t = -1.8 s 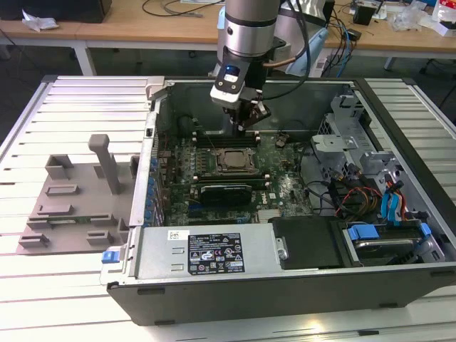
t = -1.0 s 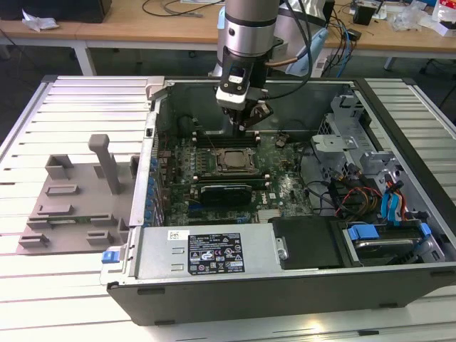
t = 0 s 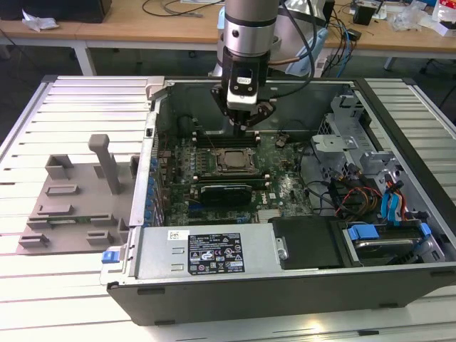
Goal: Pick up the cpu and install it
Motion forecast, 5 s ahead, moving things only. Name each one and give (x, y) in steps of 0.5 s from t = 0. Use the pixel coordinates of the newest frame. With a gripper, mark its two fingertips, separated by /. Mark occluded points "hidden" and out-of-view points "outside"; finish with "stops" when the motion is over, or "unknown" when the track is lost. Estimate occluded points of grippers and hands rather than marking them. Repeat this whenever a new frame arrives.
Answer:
gripper: (238, 145)/(238, 144) (238, 144)/(238, 144) (239, 144)/(238, 144) (239, 144)/(239, 144) (239, 144)/(239, 144) (239, 144)/(239, 144) (239, 144)/(239, 144) (240, 144)/(239, 144) (240, 144)/(239, 144) (238, 144)/(237, 144) (226, 144)/(225, 144)

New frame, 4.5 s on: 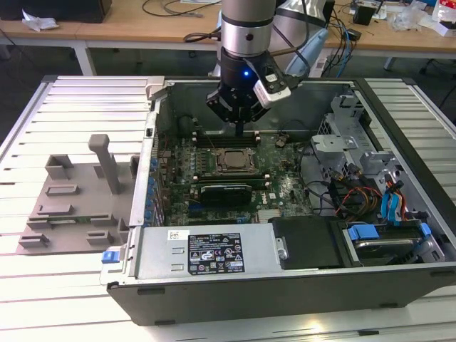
metal CPU socket lever: (210, 140) (210, 140) (210, 140) (210, 140) (210, 140) (210, 140) (211, 140) (212, 140) (213, 139) (216, 139) (221, 140)
gripper: (238, 144)/(237, 144) (226, 144)/(225, 144) (213, 144)/(213, 144) (201, 141)/(201, 141) (197, 139)/(197, 139) (198, 138)/(198, 138) (200, 138)/(200, 138) (203, 138)/(203, 138) (206, 138)/(206, 138) (209, 138)/(209, 138) (211, 138)/(211, 138)

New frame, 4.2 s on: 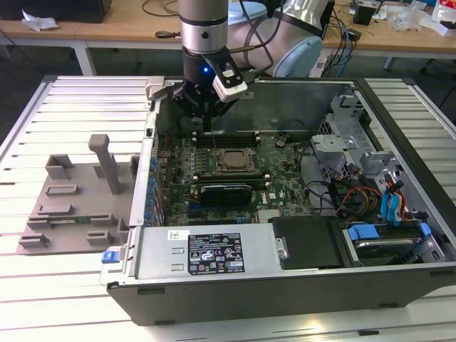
metal CPU socket lever: (214, 139) (218, 140) (222, 140) (227, 141) (231, 142) (231, 142) (231, 142) (231, 142) (231, 143) stops
gripper: (207, 138)/(207, 138) (210, 138)/(210, 138) (212, 138)/(211, 138) (214, 139)/(214, 139) (216, 139)/(216, 139) (216, 142)/(216, 142) (217, 144)/(216, 144) (217, 146)/(217, 146) (223, 148)/(223, 148) (227, 149)/(227, 149) (233, 151)/(232, 151)

